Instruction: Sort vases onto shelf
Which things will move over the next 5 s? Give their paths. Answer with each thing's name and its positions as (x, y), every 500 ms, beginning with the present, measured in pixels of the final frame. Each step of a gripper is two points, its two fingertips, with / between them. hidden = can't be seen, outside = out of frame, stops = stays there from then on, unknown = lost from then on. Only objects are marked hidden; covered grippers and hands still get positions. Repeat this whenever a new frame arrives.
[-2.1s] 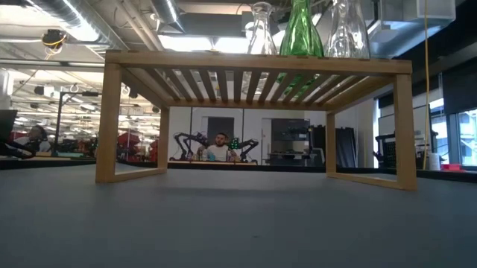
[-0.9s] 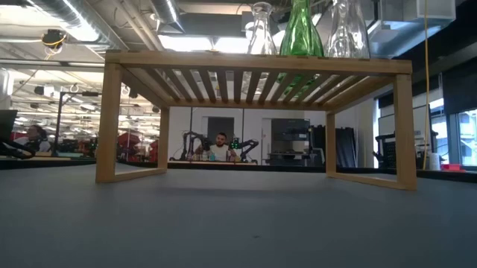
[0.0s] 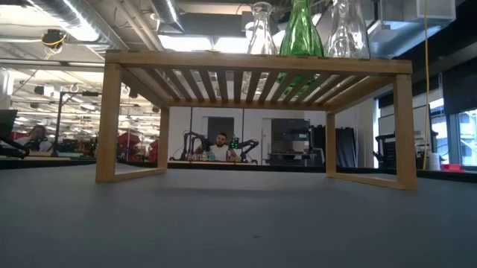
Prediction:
clear embossed glass vase: hidden hidden (245, 6) (256, 25) stops
robot's left gripper: outside outside outside outside (265, 7)/outside (264, 10)/outside (263, 11)/outside outside outside outside outside

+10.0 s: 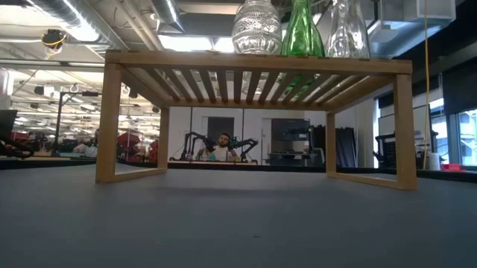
red flared glass vase: hidden hidden hidden hidden hidden (192, 2) (208, 31) (219, 64) stops
robot's left gripper: outside outside outside outside outside outside (221, 17)/(223, 10) (226, 50)/(228, 44) (229, 53)/(231, 48) (229, 55)/(231, 48) (230, 50)/(233, 43)

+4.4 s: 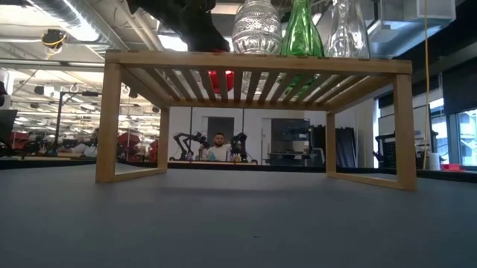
robot's left gripper: (229, 55)/(231, 49) (229, 54)/(232, 47) (231, 12)/outside outside outside outside outside outside outside outside outside

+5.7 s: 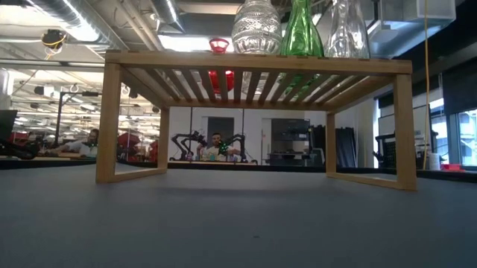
red ribbed bottle vase: hidden hidden hidden (186, 2) (199, 17) (214, 36) stops
robot's left gripper: outside outside outside outside outside (220, 25)/(221, 19) (222, 28)/(224, 20) (221, 17)/(223, 5) outside outside outside

